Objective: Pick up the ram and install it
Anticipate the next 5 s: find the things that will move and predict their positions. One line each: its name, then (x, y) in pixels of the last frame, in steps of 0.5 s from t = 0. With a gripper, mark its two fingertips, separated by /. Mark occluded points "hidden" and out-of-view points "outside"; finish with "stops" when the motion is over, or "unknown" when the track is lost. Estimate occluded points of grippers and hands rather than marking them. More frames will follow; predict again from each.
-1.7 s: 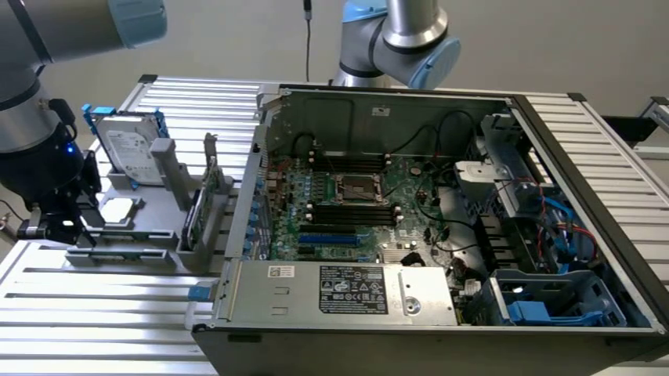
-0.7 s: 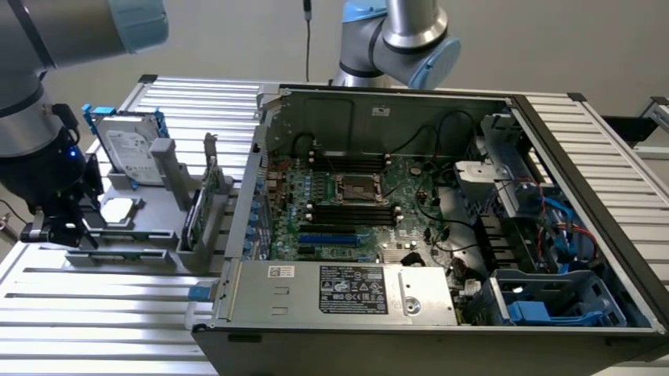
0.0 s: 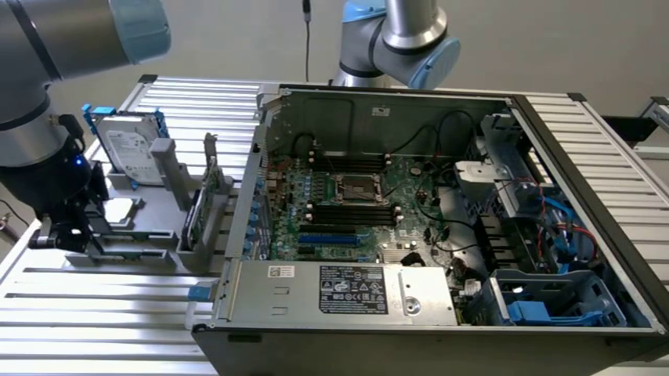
gripper: (102, 232)/(94, 252) (105, 235)/(97, 255) (110, 239)/(102, 259) (114, 242)/(106, 262) (116, 245)/(109, 264) (118, 246)/(111, 265) (119, 246)/(112, 266) (119, 246)/(112, 265) (119, 248)/(113, 263) stops

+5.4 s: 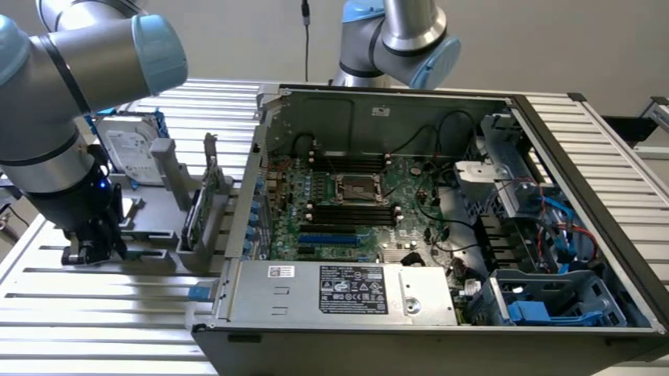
green RAM stick: (117, 256) (118, 254) (118, 253) (118, 253) (118, 253) (117, 251) (115, 249) (113, 246) (111, 243) (109, 236) (107, 228)
gripper: (119, 250)/(116, 259) (118, 252)/(117, 255) (118, 253)/(117, 255) (118, 252)/(118, 255) (118, 252)/(117, 255) (118, 252)/(117, 254) (117, 250)/(116, 252) (115, 247)/(114, 249) (111, 243)/(110, 245) (108, 237)/(107, 239) (105, 228)/(104, 230)

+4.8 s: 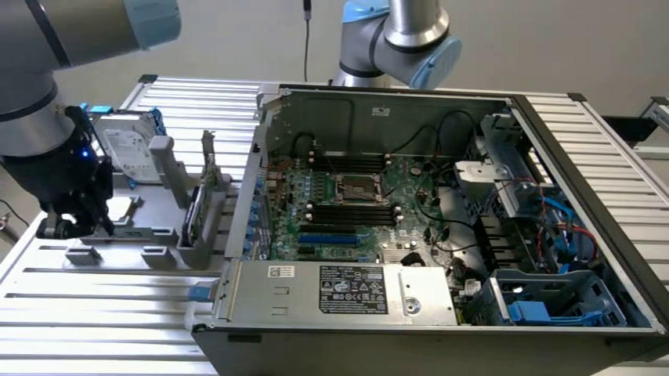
green RAM stick: (107, 232) (107, 223) (110, 213) (117, 201) (123, 189) (133, 176) (146, 165) (164, 158) (181, 151) (199, 144) (217, 138)
gripper: (106, 232)/(104, 234) (105, 222)/(104, 224) (109, 211)/(108, 214) (115, 200)/(114, 202) (123, 188)/(122, 190) (133, 175)/(132, 177) (146, 161)/(145, 163) (161, 147)/(160, 150) (179, 141)/(178, 144) (200, 139)/(199, 141) (220, 136)/(219, 138)

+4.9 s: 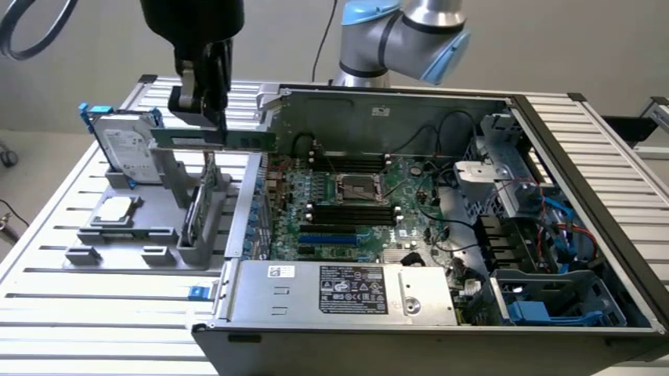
green RAM stick: (213, 139) (231, 136) (249, 133) (267, 131) (286, 131) (306, 134) (324, 138) (342, 142) (359, 147) (376, 152) (381, 154)
gripper: (216, 136)/(215, 139) (234, 133)/(233, 135) (250, 129)/(250, 132) (267, 127)/(267, 129) (287, 128)/(287, 130) (306, 131)/(306, 133) (325, 135)/(325, 137) (342, 139)/(342, 141) (359, 145)/(359, 147) (375, 150)/(375, 152) (383, 153)/(383, 155)

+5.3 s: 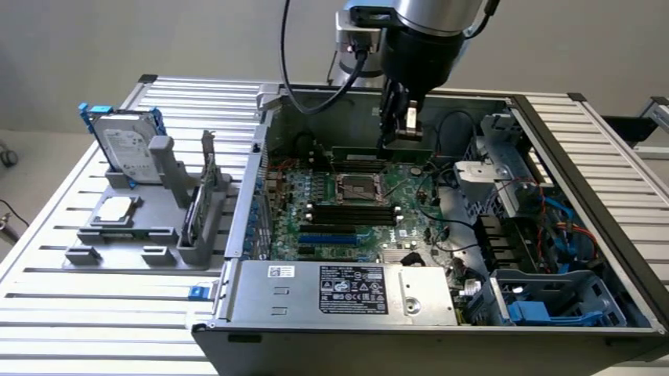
green RAM stick: (383, 155) (375, 157) (369, 159) (365, 160) (362, 160) (360, 161) (361, 163) (362, 164) (363, 165) (364, 168) (364, 173)
gripper: (383, 153)/(383, 155) (377, 154)/(377, 156) (366, 157)/(366, 159) (361, 158)/(361, 160) (361, 158)/(361, 160) (361, 158)/(361, 160) (361, 158)/(361, 160) (361, 158)/(361, 160) (362, 161)/(362, 163) (364, 165)/(364, 167) (363, 169)/(363, 171)

